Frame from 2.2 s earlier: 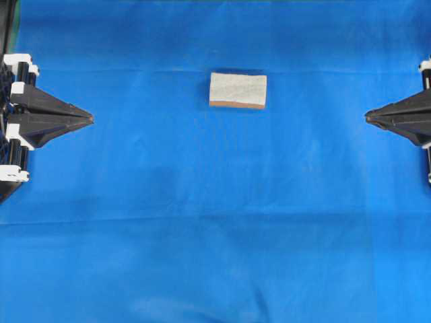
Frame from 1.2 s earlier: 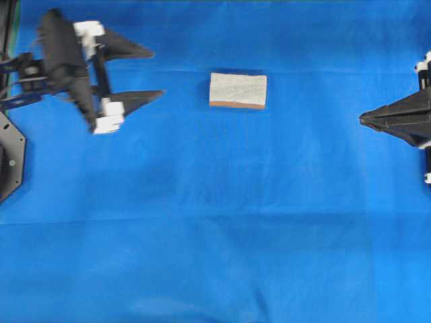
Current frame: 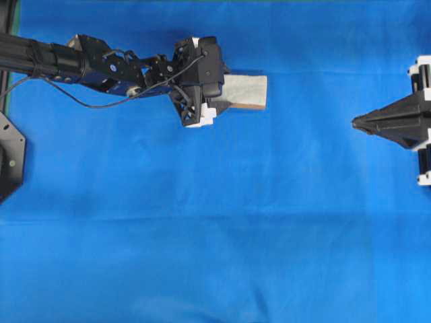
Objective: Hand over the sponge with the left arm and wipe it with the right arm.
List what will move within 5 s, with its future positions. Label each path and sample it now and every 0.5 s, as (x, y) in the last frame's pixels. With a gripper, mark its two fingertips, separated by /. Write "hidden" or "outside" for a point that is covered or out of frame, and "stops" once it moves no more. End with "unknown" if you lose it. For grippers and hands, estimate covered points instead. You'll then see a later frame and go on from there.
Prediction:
grey and orange sponge: (238, 90) (232, 85) (234, 89) (236, 124) (236, 129) (236, 130) (236, 133) (234, 134) (233, 132) stops
robot's left gripper: (227, 65)/(232, 107) (223, 80)/(225, 93) (225, 83)/(226, 97) (227, 116)/(227, 131) (227, 121)/(227, 136) (227, 122)/(227, 136) (227, 125)/(226, 140) (226, 125)/(226, 140) (226, 126)/(226, 139) (213, 101)/(211, 154) (186, 93)/(185, 148)
robot's right gripper: (360, 130)/(359, 115) (359, 130)/(358, 115) (356, 124)/(356, 109) (351, 124)/(350, 110) (313, 127)/(312, 112) (254, 154)/(255, 100) (237, 148)/(240, 98) (235, 156)/(237, 109) (236, 147)/(237, 119) (239, 146)/(241, 117) (241, 147)/(242, 118)

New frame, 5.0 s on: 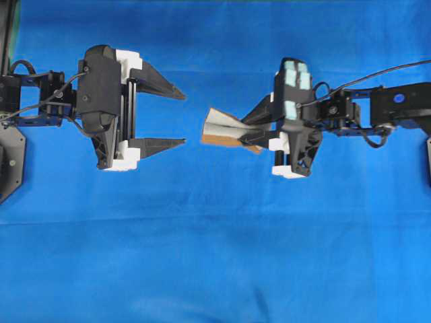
grey and orange sponge: (232, 131) (230, 155) (232, 148) (243, 106) (242, 104) (237, 143) (236, 160) (247, 99) (241, 134) (234, 177) (235, 169)
robot's right gripper: (241, 147)/(242, 118) (237, 171)/(237, 146) (238, 164)/(239, 141) (252, 110)/(256, 89) (249, 128)/(252, 107) (245, 193)/(244, 171) (245, 176)/(244, 154) (256, 100)/(260, 79) (248, 132)/(250, 111) (245, 197)/(242, 174) (245, 170)/(244, 148)

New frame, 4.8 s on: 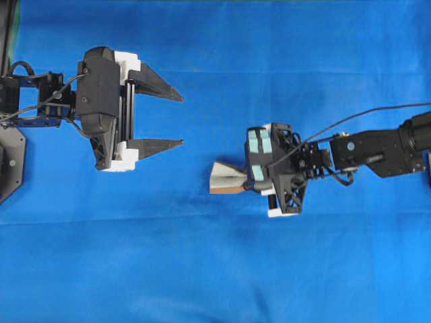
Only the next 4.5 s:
grey and orange sponge: (234, 178) (236, 156) (238, 134) (238, 131) stops
robot's left gripper: (184, 95)/(183, 149) (184, 95)/(183, 149) (184, 95)/(182, 149) (184, 95)/(182, 149) (184, 95)/(182, 149) (184, 95)/(182, 149) (183, 94)/(182, 149) (143, 85)/(142, 143) (91, 88)/(88, 146) (64, 102)/(60, 155)
robot's right gripper: (245, 191)/(242, 169) (247, 142)/(248, 121) (245, 145)/(246, 123) (244, 156)/(245, 115) (243, 153)/(245, 109) (256, 140)/(258, 89) (257, 140)/(260, 89) (309, 135)/(311, 79) (376, 137)/(377, 81) (388, 147)/(389, 96)

